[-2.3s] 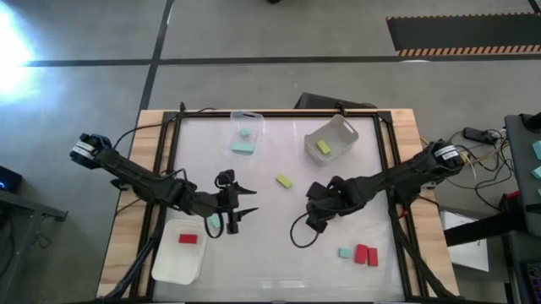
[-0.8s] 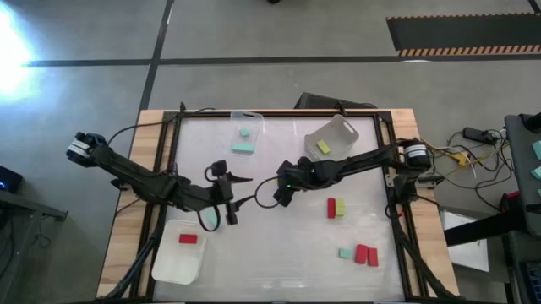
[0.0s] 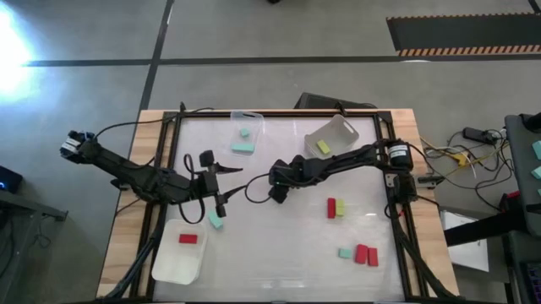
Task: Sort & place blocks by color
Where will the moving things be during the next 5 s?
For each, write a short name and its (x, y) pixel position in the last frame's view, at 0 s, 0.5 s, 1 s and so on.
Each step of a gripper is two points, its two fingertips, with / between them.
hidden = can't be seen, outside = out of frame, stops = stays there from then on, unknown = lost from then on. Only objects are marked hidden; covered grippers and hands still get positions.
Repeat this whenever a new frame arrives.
robot's left gripper: (242, 169)/(245, 183) (243, 170)/(246, 184) (243, 170)/(246, 184) (243, 169)/(246, 183) (243, 169)/(246, 182) (242, 167)/(246, 181) (242, 166)/(248, 177) (227, 201)/(227, 205) (217, 216)/(217, 216) (219, 217)/(219, 217) (228, 202)/(228, 202)
robot's right gripper: (278, 182)/(284, 175) (279, 184)/(282, 179) (291, 174)/(294, 169) (322, 136)/(325, 132) (335, 131)/(340, 127) (331, 128)/(338, 122) (322, 134)/(327, 129) (314, 151)/(317, 147) (312, 154)/(314, 151) stops

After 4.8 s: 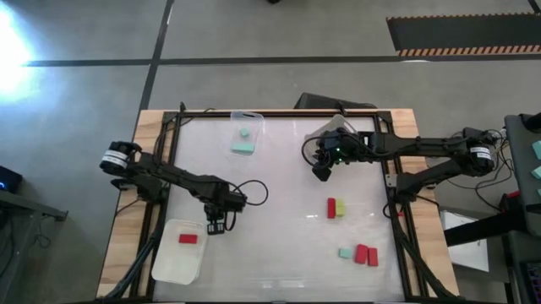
long teal block: hidden (216, 216) hidden hidden hidden hidden hidden hidden (246, 136) (250, 140) (250, 140)
robot's left gripper: (218, 217)/(218, 217) (234, 199)/(234, 199) (225, 211)/(223, 217) (227, 205)/(222, 219) (226, 206)/(221, 219) (222, 209)/(220, 216) (232, 198)/(229, 203) (243, 136)/(242, 141) (239, 121)/(241, 128) (242, 120)/(246, 130) (259, 154)/(261, 167)
robot's right gripper: (314, 156)/(315, 153) (313, 159)/(315, 157) (313, 161)/(315, 158) (314, 161)/(315, 158) (313, 162)/(315, 159) (313, 162)/(315, 160) (313, 166)/(314, 163) (312, 172)/(313, 170) (312, 172)/(313, 170) (312, 176)/(314, 173) (316, 189)/(317, 187)

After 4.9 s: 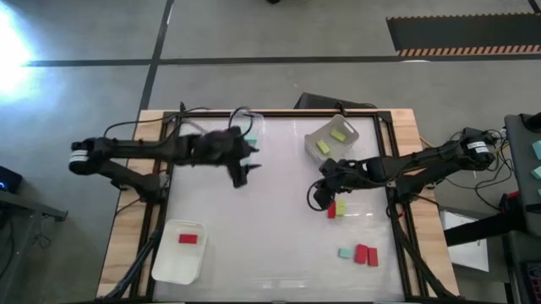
long red block: (331, 208) (331, 208) (331, 208) (330, 210) (330, 210) (307, 205) (281, 196) (278, 191) (272, 196) (247, 213) (223, 228)
robot's left gripper: (258, 150)/(261, 162) (255, 166)/(256, 180) (254, 168)/(255, 182) (253, 164)/(255, 178) (254, 163)/(255, 177) (254, 168)/(256, 181) (268, 183)/(268, 197) (281, 189)/(281, 202) (283, 193)/(283, 195) (259, 211)/(259, 213) (201, 241)/(200, 244)
robot's right gripper: (316, 187)/(317, 185) (313, 203)/(315, 201) (328, 206)/(331, 204) (324, 208)/(332, 203) (318, 208)/(323, 205) (298, 197)/(299, 196) (276, 190)/(276, 188) (275, 187)/(275, 185) (276, 190)/(276, 181) (290, 187)/(291, 174) (288, 189)/(289, 177)

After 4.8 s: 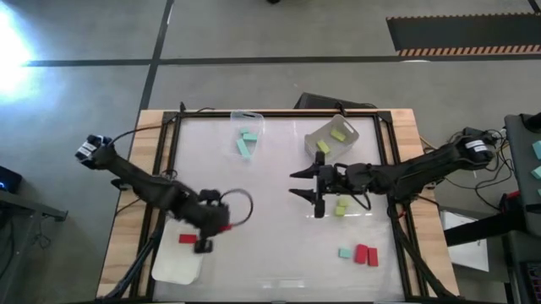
long red block: (223, 228) hidden hidden hidden hidden (189, 249) stops
robot's left gripper: (223, 228)/(223, 231) (183, 246)/(182, 250) (187, 252)/(185, 256) (187, 252)/(185, 257) (203, 243)/(202, 248) (220, 222)/(219, 227) (221, 216)/(220, 220) (224, 218)/(224, 222) (225, 217)/(224, 221) (229, 215)/(228, 220) (240, 208)/(239, 212)
robot's right gripper: (289, 189)/(290, 176) (287, 190)/(288, 178) (287, 190)/(288, 178) (287, 191)/(288, 179) (310, 190)/(316, 183) (340, 198)/(349, 194) (340, 203)/(349, 199) (341, 202)/(347, 200) (340, 200)/(345, 197) (325, 196)/(330, 192) (310, 166)/(314, 162)

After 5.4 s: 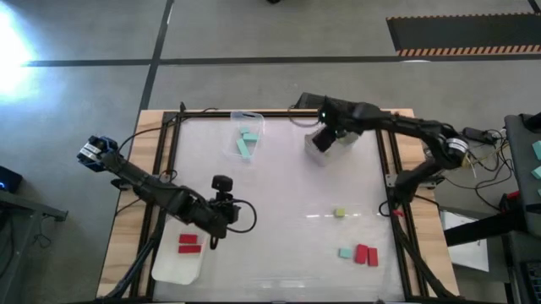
robot's right gripper: (325, 135)/(330, 132) (331, 132)/(336, 129) (333, 128)/(339, 122) (324, 146)/(330, 141) (338, 200)/(344, 193) (348, 217)/(348, 206) (340, 214)/(339, 206) (340, 211)/(340, 210) (337, 212)/(344, 205) (329, 215)/(337, 207) (327, 214)/(331, 210)

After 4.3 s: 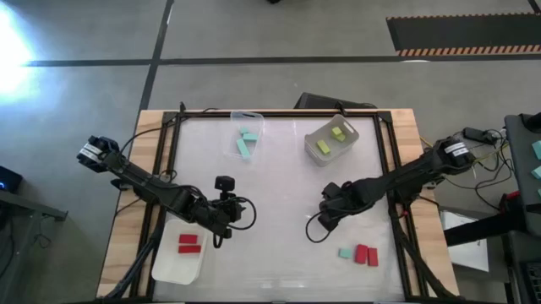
robot's left gripper: (246, 202)/(246, 207) (246, 202)/(246, 207) (247, 202)/(246, 207) (249, 184)/(248, 189) (246, 169)/(246, 174) (248, 179)/(249, 183) (251, 179)/(252, 183) (252, 178)/(253, 183) (253, 178)/(254, 183) (253, 181)/(254, 186) (253, 182)/(255, 187)
robot's right gripper: (330, 214)/(337, 206) (330, 215)/(334, 210) (320, 197)/(323, 193) (321, 145)/(325, 141) (320, 143)/(324, 140) (316, 143)/(324, 136) (314, 142)/(319, 136) (307, 168)/(311, 161) (333, 225)/(339, 217) (359, 240)/(365, 231) (348, 237)/(358, 233)

